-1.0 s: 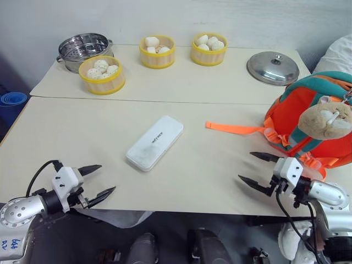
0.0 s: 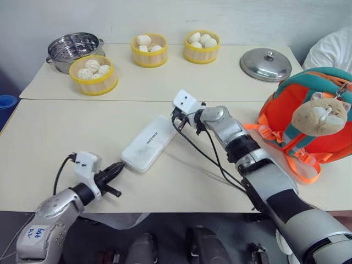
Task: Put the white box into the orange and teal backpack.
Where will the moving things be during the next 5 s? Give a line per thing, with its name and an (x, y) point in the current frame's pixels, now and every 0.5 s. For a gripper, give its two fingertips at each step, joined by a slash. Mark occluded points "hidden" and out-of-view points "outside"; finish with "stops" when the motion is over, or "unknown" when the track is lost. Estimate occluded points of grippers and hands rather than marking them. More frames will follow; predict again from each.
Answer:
white box: (150, 144) (153, 146) (173, 167) (180, 174) (180, 173) (180, 170) (184, 166) (185, 167) (180, 164) (168, 154) (170, 154)
orange and teal backpack: (309, 117) (310, 118) (313, 119) (313, 119) (313, 119) (313, 119) (316, 123) (314, 120) (310, 114) (305, 114) (303, 114)
tan plush keychain: (320, 116) (322, 117) (324, 118) (326, 120) (326, 121) (325, 121) (328, 123) (322, 118) (299, 100) (272, 86) (271, 87)
left gripper: (123, 163)/(124, 164) (124, 160)/(125, 163) (137, 168)/(138, 171) (146, 167)/(146, 173) (156, 161)/(153, 171) (169, 161)/(164, 172) (173, 165)/(168, 170) (171, 171)/(167, 167) (166, 168)/(163, 164) (157, 159)/(154, 157) (159, 159)/(155, 157)
right gripper: (172, 117)/(172, 119) (184, 129)/(183, 132) (208, 167)/(208, 171) (216, 176)/(216, 179) (217, 174)/(217, 177) (216, 170)/(216, 173) (257, 177)/(246, 182) (323, 169)/(294, 177) (292, 125)/(272, 129) (269, 118)/(261, 120) (263, 112)/(248, 113)

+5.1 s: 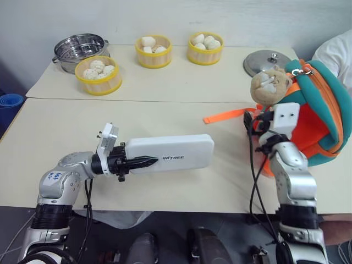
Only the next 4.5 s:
white box: (170, 154) (154, 149) (130, 137) hidden hidden hidden hidden hidden hidden hidden
orange and teal backpack: (303, 114) (281, 109) (246, 128) (232, 141) (233, 138) (234, 134) (231, 131) (232, 130) (233, 130) (234, 133)
tan plush keychain: (271, 87) (252, 77) (232, 114) (228, 138) (230, 136) (232, 134) (234, 133) (232, 134) (216, 132) (172, 137)
left gripper: (159, 159)/(155, 157) (145, 154)/(141, 152) (122, 143)/(118, 141) (134, 132)/(130, 132) (170, 124)/(166, 128) (205, 116)/(201, 123) (205, 113)/(200, 135) (211, 119)/(208, 137) (200, 122)/(199, 132) (162, 133)/(161, 139)
right gripper: (262, 111)/(246, 111) (236, 108)/(221, 109) (230, 148)/(220, 155) (234, 169)/(226, 178) (230, 163)/(221, 171) (225, 158)/(217, 164) (220, 154)/(213, 158) (217, 151)/(209, 155) (218, 149)/(211, 153) (228, 150)/(224, 153)

